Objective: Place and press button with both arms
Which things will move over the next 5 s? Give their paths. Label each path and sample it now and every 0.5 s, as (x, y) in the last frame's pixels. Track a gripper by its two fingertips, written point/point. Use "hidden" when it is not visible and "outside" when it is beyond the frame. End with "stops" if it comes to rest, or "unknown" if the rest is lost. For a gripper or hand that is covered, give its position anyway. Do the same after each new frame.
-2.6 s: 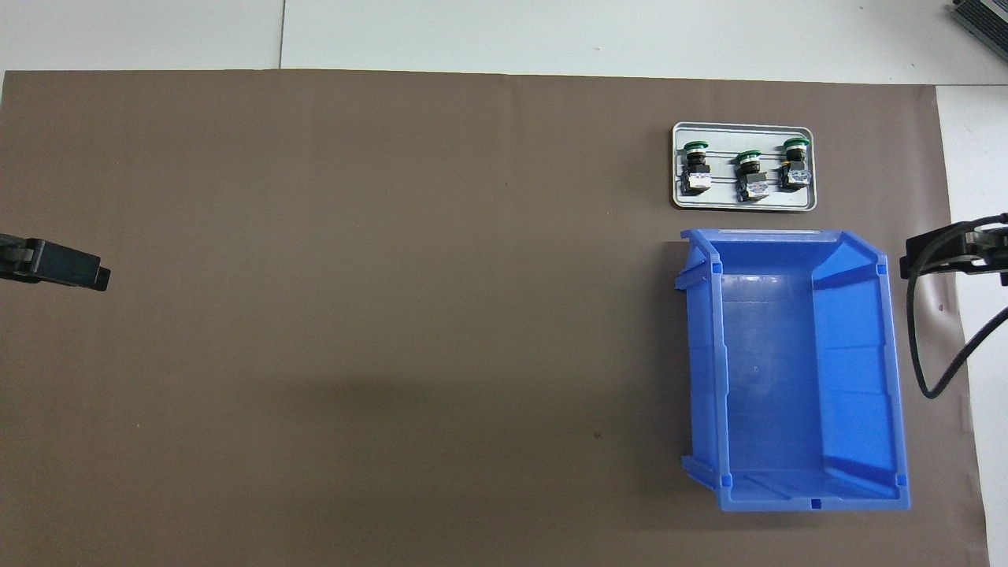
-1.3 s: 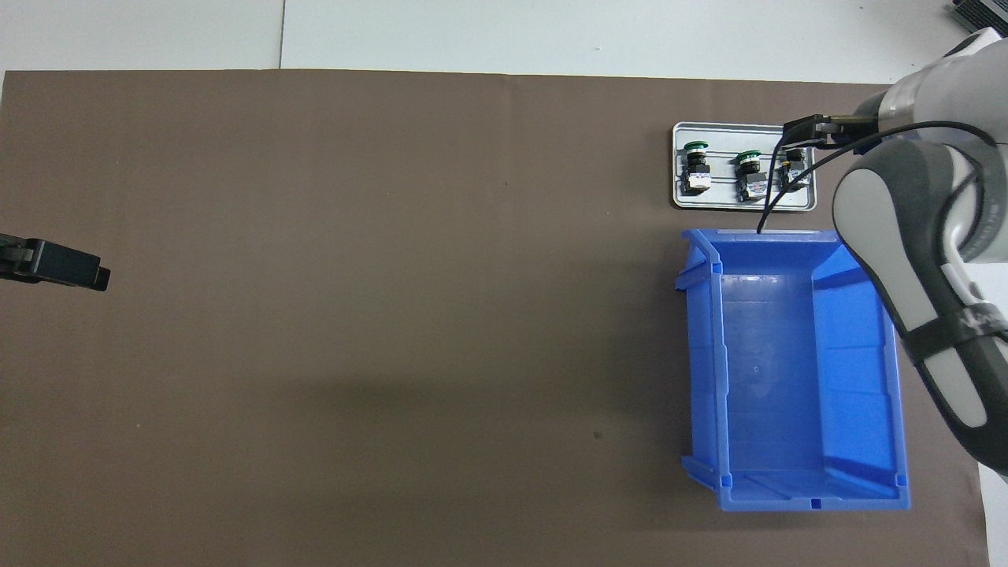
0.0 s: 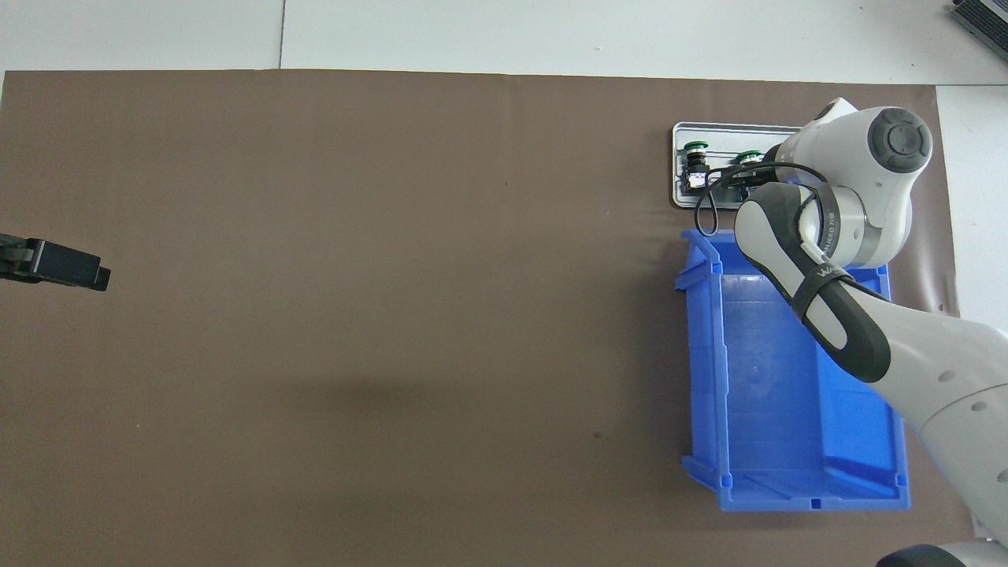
green push button: (751, 175) (685, 179) (619, 183) (552, 187) (426, 275) (416, 299) stops
robot's left gripper: (97, 278)/(8, 269) (97, 278)/(8, 269) (97, 278)/(8, 269) (97, 278)/(8, 269) (97, 278)/(8, 269) (97, 278)/(8, 269) (97, 278)/(8, 269) (97, 278)/(8, 269) (98, 278)/(10, 268) (156, 268)/(71, 250) (250, 276)/(181, 236)
robot's right gripper: (762, 176)/(725, 179) (765, 155)/(742, 154) (766, 119)/(744, 102) (563, 187)/(553, 159) (422, 290)/(418, 265) (411, 309)/(410, 285) (416, 323)/(411, 278) (460, 264)/(439, 203) (674, 189)/(628, 134) (918, 197)/(843, 165) outside/(935, 238)

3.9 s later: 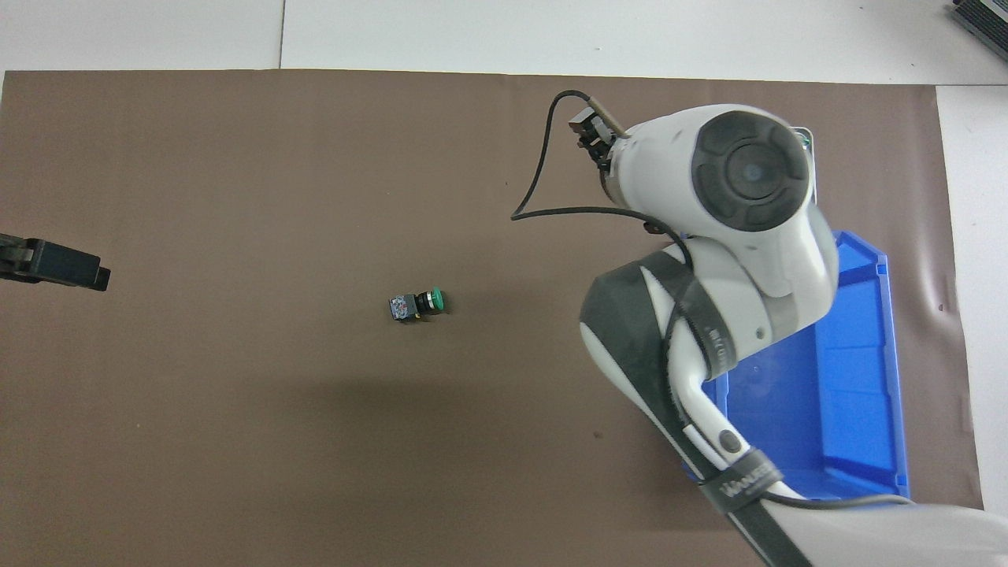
green push button: (417, 304) (417, 304) (417, 304) (417, 304) (417, 304) hidden hidden hidden (425, 328) stops
robot's left gripper: (97, 278)/(8, 269) (135, 276)/(48, 260) (225, 273)/(151, 237) (342, 281)/(292, 232) (391, 275)/(362, 221) (434, 297)/(414, 247) (446, 322)/(429, 273) (443, 325)/(420, 286) (448, 318)/(413, 293) (443, 305)/(401, 299) (441, 302)/(410, 300)
robot's right gripper: (624, 201)/(584, 142) (877, 185)/(807, 150) outside/(943, 234) (994, 272)/(906, 254) (999, 272)/(909, 257) (996, 280)/(906, 266) (1001, 272)/(908, 260) stops

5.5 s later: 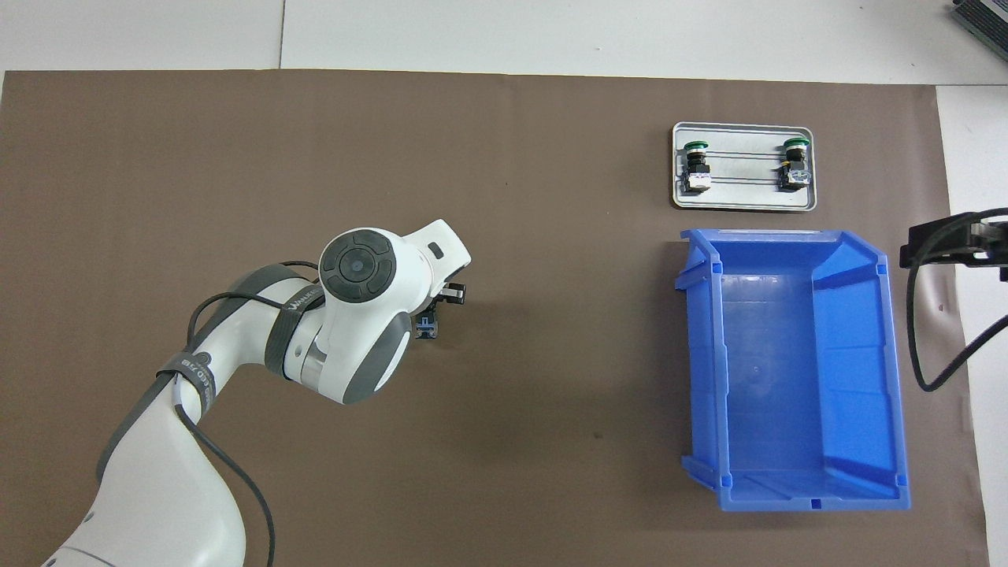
green push button: (425, 315) (403, 296) hidden hidden (331, 244) (355, 249) (375, 259) (389, 274) (400, 290) (401, 304) (402, 311)
robot's left gripper: (440, 292)/(417, 289) (417, 277)/(398, 261) (376, 271)/(368, 247) (347, 262)/(345, 237) (334, 260)/(333, 235) (366, 255)/(364, 230) (401, 272)/(397, 248) (427, 275)/(422, 251) (412, 294)/(407, 270) (414, 311)/(409, 287) (414, 316)/(407, 284)

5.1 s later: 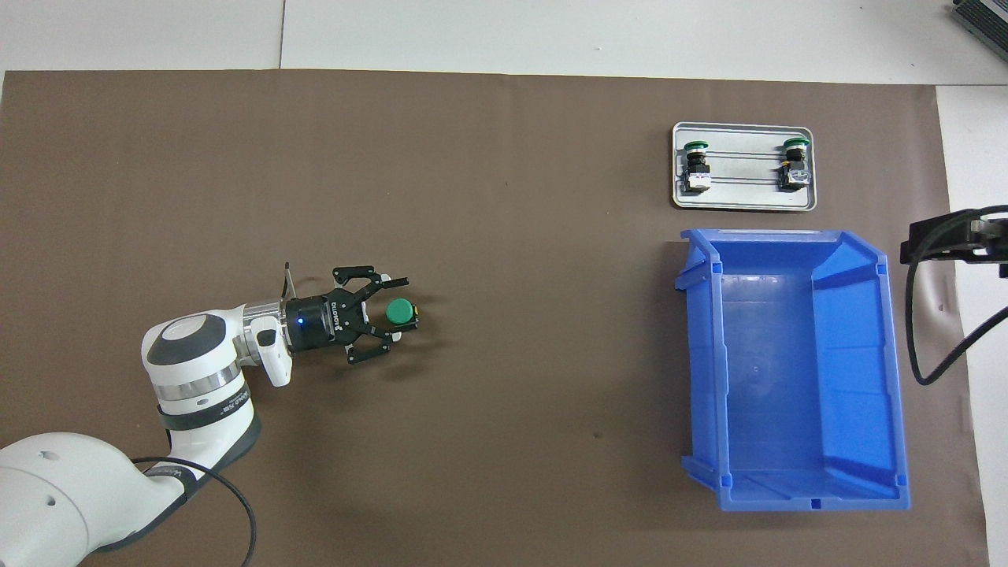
robot's left gripper: (414, 321)/(406, 281) (414, 328)/(404, 274) (380, 330)/(372, 277) (335, 310)/(326, 259) (312, 281)/(304, 234) (301, 243)/(279, 202) (346, 252)/(311, 223) (392, 267)/(344, 244) (400, 281)/(381, 276) (390, 297)/(389, 297) (397, 300)/(396, 300)

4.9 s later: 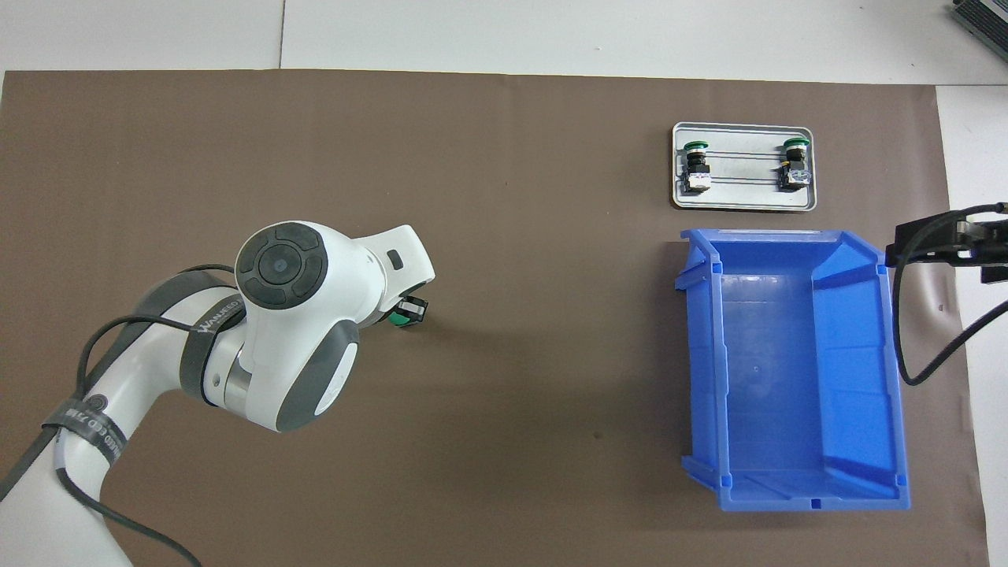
robot's left gripper: (394, 300)/(393, 300) (399, 299)/(398, 298) (398, 300)/(396, 299) (349, 294)/(306, 283) (217, 271)/(147, 259) (143, 234)/(57, 220) (128, 234)/(40, 221) (117, 278)/(29, 267) (119, 282)/(31, 271) (114, 263)/(25, 252) (113, 259)/(25, 249)
robot's right gripper: (982, 271)/(892, 256) (982, 271)/(892, 256) (982, 271)/(892, 256) (958, 269)/(869, 258) (744, 251)/(666, 236) (506, 293)/(451, 257) (423, 327)/(385, 283) (416, 325)/(379, 281) (409, 323)/(389, 299) (410, 314)/(396, 299) (522, 263)/(501, 250)

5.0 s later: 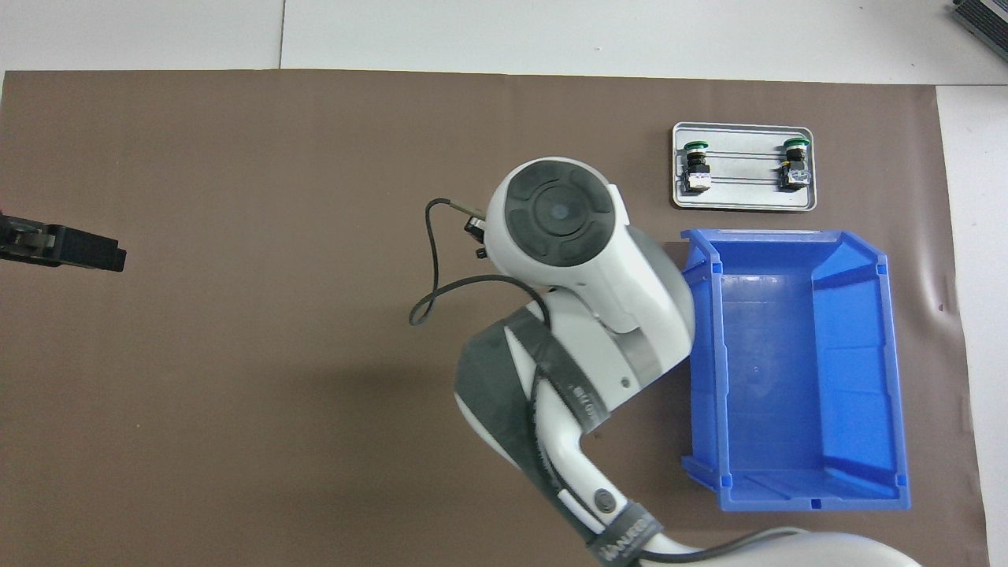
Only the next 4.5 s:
green push button: hidden (772, 239) (786, 288) hidden hidden (764, 302) stops
robot's right gripper: (530, 261)/(508, 248) (798, 236)/(771, 232) (796, 287)/(774, 285) (772, 297)/(752, 294) (772, 304)/(740, 299) (825, 276)/(764, 267) (976, 257)/(890, 246) (1001, 266)/(910, 255) (996, 262)/(903, 255) (993, 263)/(900, 255)

